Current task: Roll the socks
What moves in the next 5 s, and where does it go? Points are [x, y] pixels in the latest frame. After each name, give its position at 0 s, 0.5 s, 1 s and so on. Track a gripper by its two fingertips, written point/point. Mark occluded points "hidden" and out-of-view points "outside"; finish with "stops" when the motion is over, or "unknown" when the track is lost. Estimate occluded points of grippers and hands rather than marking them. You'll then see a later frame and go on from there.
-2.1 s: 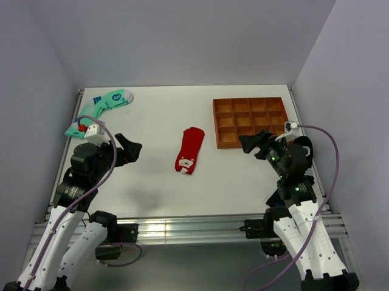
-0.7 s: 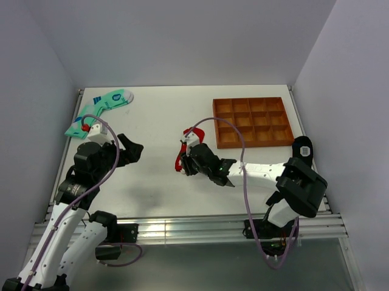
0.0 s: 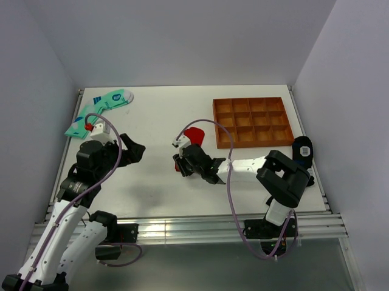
red socks with white bear: [190, 150] [190, 150] [190, 150] [190, 151] [190, 155] [190, 163] [190, 167] [187, 171] [188, 169] [190, 171] [191, 172]
robot's left gripper: [125, 150]/[143, 146] [127, 151]/[145, 147] [128, 151]/[146, 148] [129, 152]/[147, 148] [139, 157]/[154, 152] [149, 166]/[161, 161] [156, 174]/[165, 173] [162, 176]/[172, 175] [165, 176]/[176, 176] [169, 162]/[179, 160] [180, 154]/[190, 153]
robot's right gripper: [177, 167]/[183, 163] [179, 168]/[183, 164] [181, 170]/[185, 167] [181, 171]/[186, 168] [181, 173]/[185, 171] [182, 181]/[183, 181] [183, 185]/[184, 185] [180, 189]/[181, 189] [181, 187]/[182, 187] [184, 190]/[185, 190] [186, 191]/[187, 191]

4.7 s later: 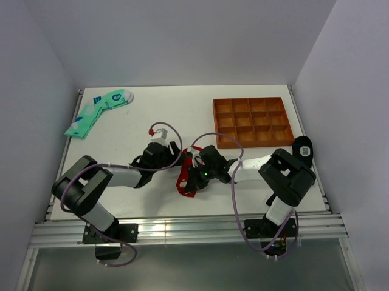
robot's left gripper: [176, 156]/[186, 155] [182, 153]/[191, 153] [187, 151]/[190, 151] [183, 149]/[183, 149] [178, 147]/[178, 147] [178, 147]/[178, 147] [178, 147]/[178, 147] [178, 147]/[178, 147] [179, 148]/[179, 148] [176, 148]/[180, 148] [177, 143]/[181, 143]
robot's right gripper: [185, 191]/[186, 190] [187, 191]/[187, 191] [187, 191]/[188, 190] [186, 189]/[191, 186] [198, 158]/[203, 157] [204, 154]/[206, 153] [202, 150]/[203, 150] [194, 148]/[195, 148] [196, 148]/[197, 148] [193, 145]/[194, 145] [195, 144]/[196, 144]

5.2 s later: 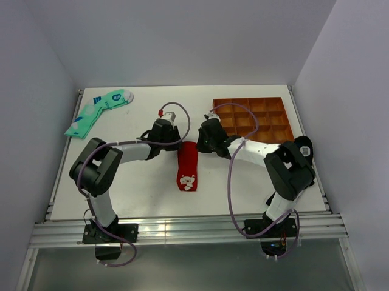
red socks with white bear: [188, 166] [188, 166] [188, 165] [185, 159] [185, 162] [184, 162] [183, 162] stops
robot's left gripper: [179, 144]/[183, 144] [181, 144]/[185, 144] [184, 144]/[184, 144] [184, 135]/[184, 135] [177, 141]/[177, 141] stops
robot's right gripper: [197, 147]/[198, 147] [199, 148]/[200, 148] [200, 150]/[201, 150] [200, 149]/[200, 149] [200, 153]/[200, 153] [193, 157]/[194, 157] [189, 176]/[193, 175] [183, 179]/[190, 174] [179, 180]/[186, 172] [181, 185]/[187, 177] [182, 185]/[187, 178]

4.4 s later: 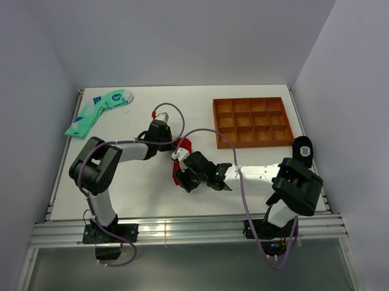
robot's left gripper: [174, 144]/[174, 144] [175, 143]/[175, 143] [175, 142]/[175, 142] [173, 141]/[173, 141] [173, 140]/[173, 140] [171, 142]/[173, 141] [161, 149]/[168, 147] [161, 159]/[165, 159] [165, 162]/[170, 163] [167, 165]/[174, 168] [168, 165]/[177, 170]
robot's right gripper: [180, 185]/[187, 177] [181, 186]/[187, 179] [184, 179]/[185, 178] [181, 181]/[182, 180] [179, 189]/[179, 188] [177, 186]/[178, 186] [179, 185]/[180, 185] [178, 181]/[179, 180] [180, 180]/[180, 180] [183, 179]/[183, 179] [184, 177]/[184, 177]

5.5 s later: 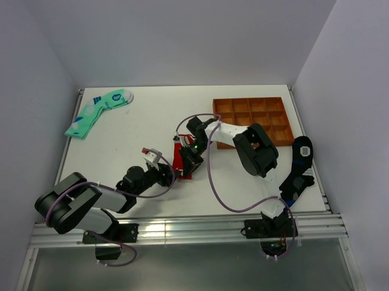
robot's left gripper: [172, 166]/[180, 171] [173, 168]/[181, 172] [175, 168]/[182, 172] [175, 169]/[182, 172] [178, 170]/[182, 172] [181, 170]/[181, 170] [174, 161]/[178, 163] [181, 166]/[184, 167] [180, 169]/[181, 170] [175, 170]/[180, 173] [174, 171]/[182, 175]

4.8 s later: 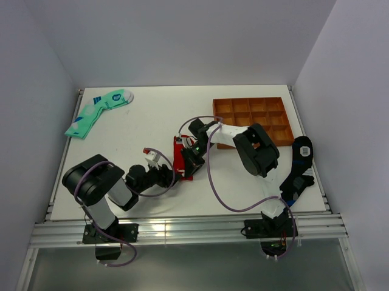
red socks with white bear: [183, 158] [179, 156] [177, 155] [177, 155] [176, 156] stops
robot's left gripper: [174, 171]/[182, 175] [173, 172]/[181, 176] [173, 172]/[180, 175] [175, 171]/[179, 173] [177, 172]/[177, 172] [178, 173]/[178, 173] [177, 174]/[177, 174] [177, 173]/[177, 173] [175, 173]/[175, 173] stops
robot's right gripper: [186, 178]/[186, 178] [185, 175]/[186, 175] [185, 173]/[185, 173] [185, 173]/[185, 173] [185, 174]/[185, 174] [183, 171]/[187, 169] [181, 154]/[186, 153] [185, 159]/[189, 158] [184, 162]/[188, 160] [179, 166]/[183, 163] [180, 171]/[184, 167]

